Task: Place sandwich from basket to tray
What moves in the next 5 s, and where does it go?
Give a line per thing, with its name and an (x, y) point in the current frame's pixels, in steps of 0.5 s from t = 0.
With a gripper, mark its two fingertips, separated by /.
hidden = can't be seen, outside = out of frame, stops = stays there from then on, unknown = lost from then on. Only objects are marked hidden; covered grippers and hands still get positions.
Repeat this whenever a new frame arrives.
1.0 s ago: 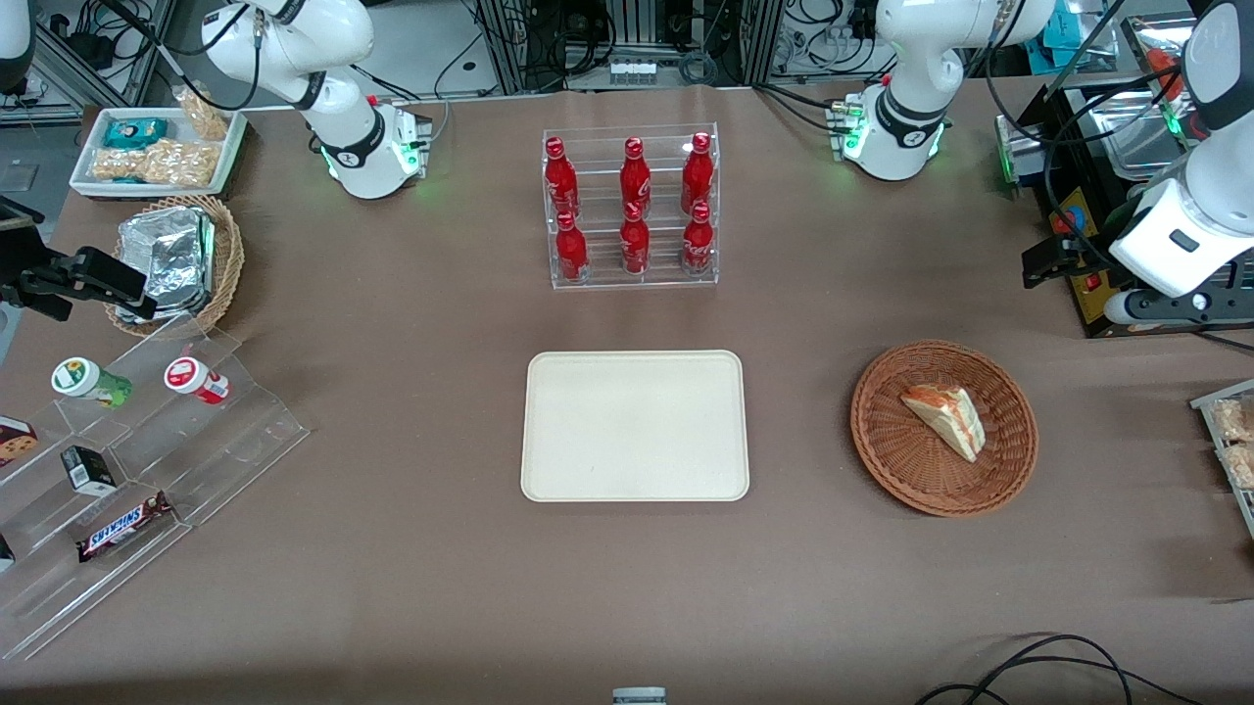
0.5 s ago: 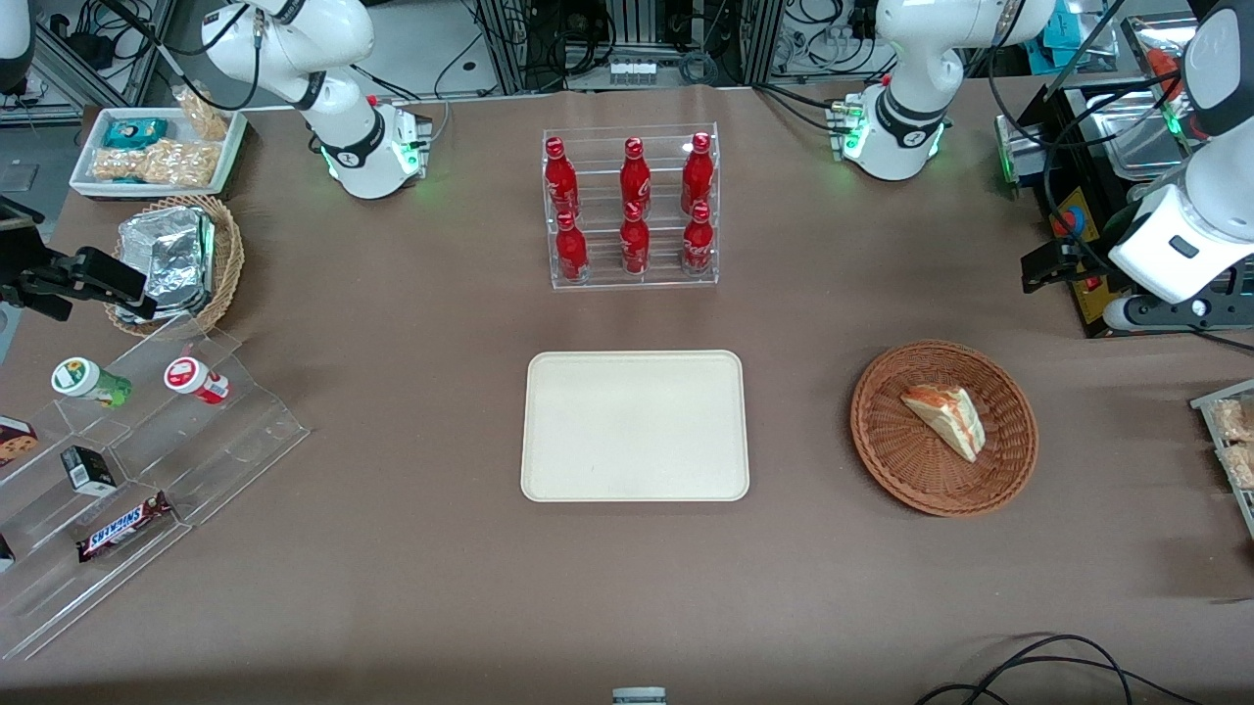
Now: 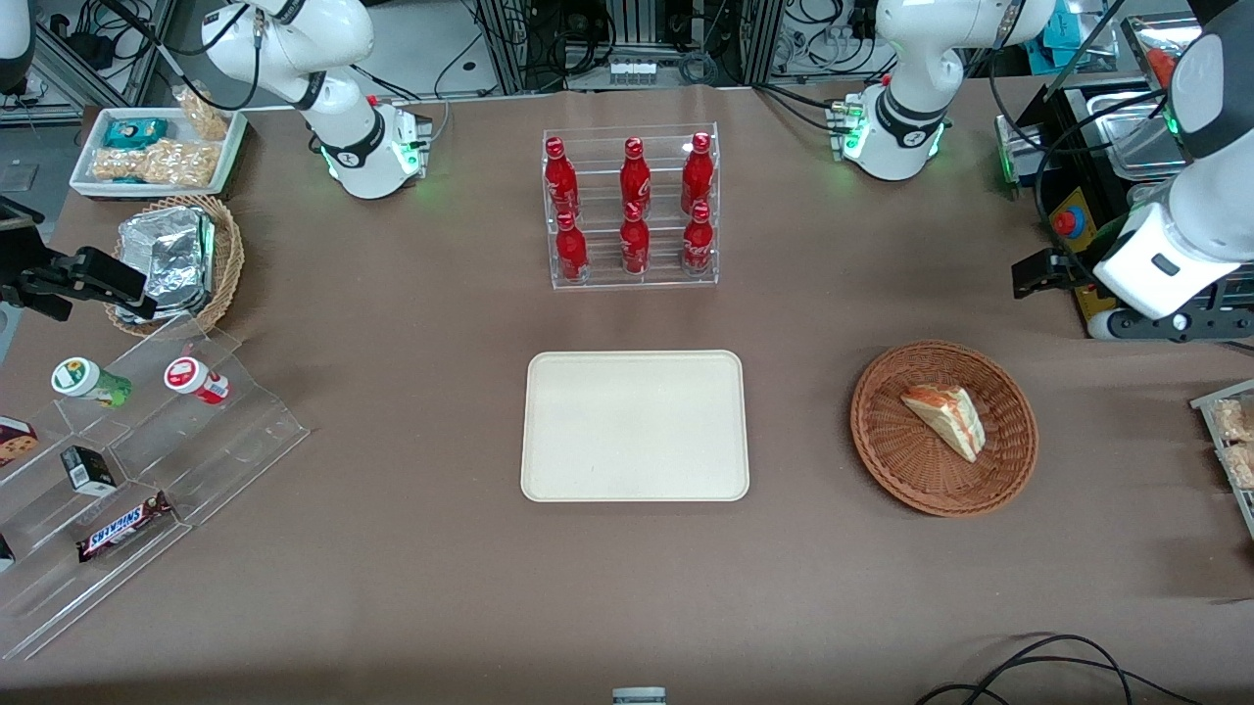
wedge sandwich: (946, 419) (946, 419) (946, 419) (946, 419) (942, 415) (894, 405) (752, 426) (657, 422) (636, 423) stops
gripper: (1019, 291)/(1095, 291) (985, 346)/(1053, 345) (954, 398)/(1003, 371) (936, 417)/(962, 377) (947, 400)/(954, 389) (899, 385)/(905, 379) (742, 395)/(750, 392) (650, 392)/(658, 390) (631, 395)/(639, 393) (616, 390)/(658, 381) (676, 357)/(738, 335)

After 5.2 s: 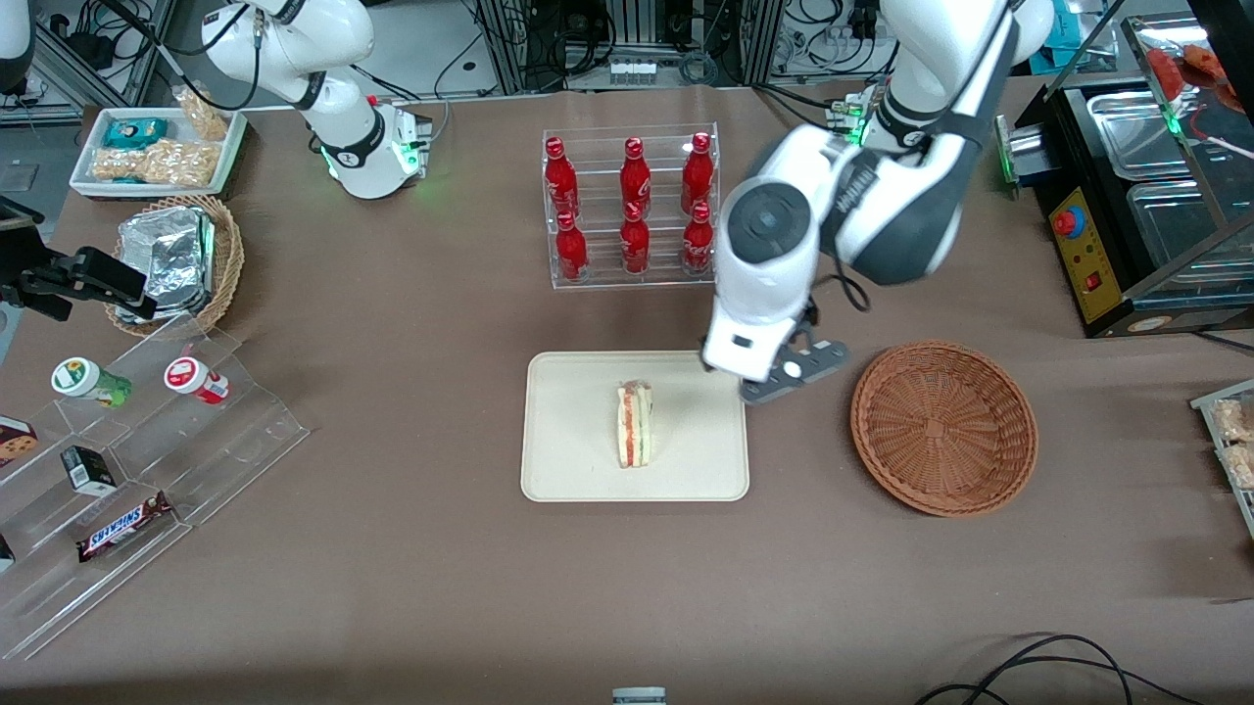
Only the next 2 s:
gripper: (730, 366)/(789, 340) (861, 364)/(923, 341) (949, 302)/(1019, 291) (995, 292)/(1070, 296) (1018, 302)/(1099, 306)

